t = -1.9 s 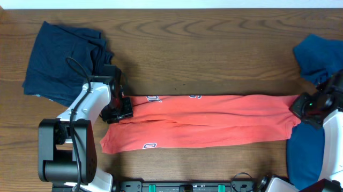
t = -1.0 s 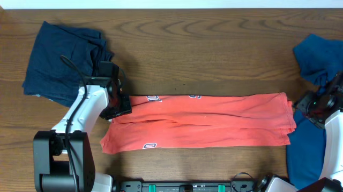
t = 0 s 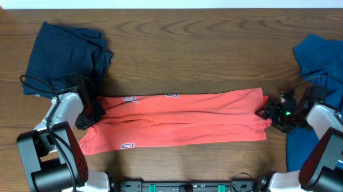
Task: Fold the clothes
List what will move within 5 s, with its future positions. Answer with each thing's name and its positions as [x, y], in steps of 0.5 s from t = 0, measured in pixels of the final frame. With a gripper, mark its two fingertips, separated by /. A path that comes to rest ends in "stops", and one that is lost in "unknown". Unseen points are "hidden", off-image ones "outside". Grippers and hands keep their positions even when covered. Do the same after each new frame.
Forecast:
red t-shirt with lettering: [177, 119] [176, 119] [179, 117] [187, 117] [185, 117] [182, 117] stops
robot's left gripper: [94, 121]/[96, 121] [94, 121]/[96, 121] [100, 116]/[108, 111] [101, 107]/[110, 102] stops
robot's right gripper: [255, 113]/[266, 121] [253, 117]/[253, 117] [265, 112]/[265, 112] [277, 103]/[277, 103] [253, 110]/[253, 110] [228, 109]/[243, 110] [259, 108]/[259, 108] [227, 96]/[227, 96] [237, 103]/[238, 103] [221, 125]/[221, 125] [240, 95]/[257, 100]

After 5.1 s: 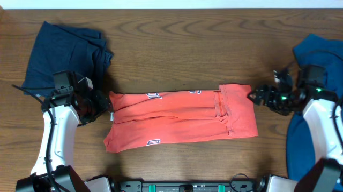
red t-shirt with lettering: [183, 116] [182, 116] [182, 116] [188, 116] [194, 115] [193, 115] [192, 115] [192, 115] [190, 115] stops
robot's right gripper: [248, 96]/[265, 103] [246, 110]/[253, 115] [247, 115]/[247, 115] [269, 105]/[269, 105] [252, 104]/[252, 104] [226, 105]/[226, 105] [248, 105]/[248, 105] [249, 105]/[249, 105] [217, 109]/[224, 108] [209, 116]/[222, 113] [209, 130]/[226, 124]

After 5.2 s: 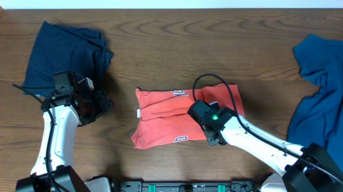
robot's left gripper: [101, 110]/[113, 102] [101, 110]/[113, 102] [101, 110]/[113, 102] [107, 106]/[117, 101] [149, 100]/[155, 100] [189, 105]/[193, 106] [205, 135]/[209, 135] [199, 137]/[203, 137] [201, 124]/[208, 124] [139, 112]/[154, 106] [134, 115]/[148, 110]
robot's right gripper: [216, 135]/[228, 130] [213, 131]/[213, 131] [204, 136]/[205, 136] [208, 104]/[211, 103] [225, 105]/[225, 105] [224, 107]/[224, 107] [238, 112]/[238, 112] [232, 128]/[232, 128] [228, 131]/[229, 131] [224, 112]/[225, 112] [223, 116]/[223, 116]

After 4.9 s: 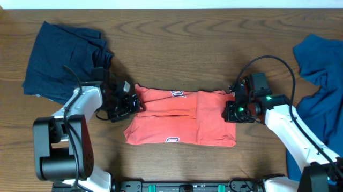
red t-shirt with lettering: [183, 117] [184, 117] [187, 118] [174, 113] [181, 114] [191, 117] [193, 117] stops
robot's left gripper: [131, 116]/[146, 110] [145, 115]/[152, 113] [152, 120]/[152, 120] [144, 103]/[144, 103] [166, 101]/[167, 101] [193, 111]/[194, 112] [198, 115]/[216, 119] [184, 101]/[192, 102] [194, 100]/[194, 100] [202, 114]/[206, 115] [199, 118]/[200, 119]
robot's right gripper: [223, 115]/[223, 115] [222, 115]/[222, 115] [222, 115]/[222, 115] [222, 115]/[222, 115] [229, 114]/[229, 114] [229, 114]/[229, 114] [229, 113]/[230, 114] [228, 112]/[233, 113] [231, 108]/[236, 108] stops

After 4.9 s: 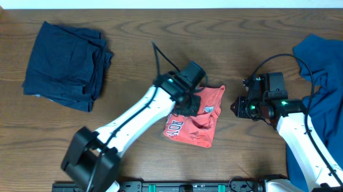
robot's left gripper: [193, 111]/[193, 111] [219, 134]/[220, 134] [187, 118]/[188, 118] [215, 139]/[216, 140] [184, 117]/[185, 117] [169, 134]/[170, 134] [175, 93]/[175, 93] [188, 90]/[189, 90] [184, 88]/[185, 88] [186, 102]/[186, 102] [186, 126]/[186, 126]
robot's right gripper: [232, 107]/[236, 108] [231, 107]/[236, 107] [231, 107]/[235, 107] [231, 107]/[235, 107] [210, 115]/[211, 115] [207, 128]/[207, 128] [211, 98]/[211, 98] [214, 101]/[214, 101] [213, 109]/[213, 109] [214, 102]/[214, 102] [211, 114]/[211, 114]

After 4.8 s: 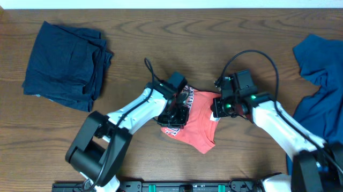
red t-shirt with lettering: [192, 118] [182, 110] [175, 105] [175, 105] [175, 105] [176, 105] [180, 105] [169, 93] [119, 68] [65, 49] [58, 60]
robot's left gripper: [185, 128]/[186, 128] [178, 114]/[179, 114] [161, 92]/[167, 92] [135, 94]/[157, 89] [138, 108]/[157, 102] [155, 104]/[169, 96] [179, 109]/[183, 106] [171, 110]/[173, 108] [98, 31]/[100, 29] [60, 59]/[64, 48] [35, 84]/[41, 65]
robot's right gripper: [211, 108]/[211, 108] [212, 115]/[212, 115] [213, 97]/[213, 97] [185, 100]/[185, 100] [185, 108]/[185, 108] [186, 108]/[186, 108] [186, 109]/[186, 109] [198, 104]/[198, 104] [209, 98]/[210, 98] [210, 99]/[211, 99] [210, 101]/[212, 101]

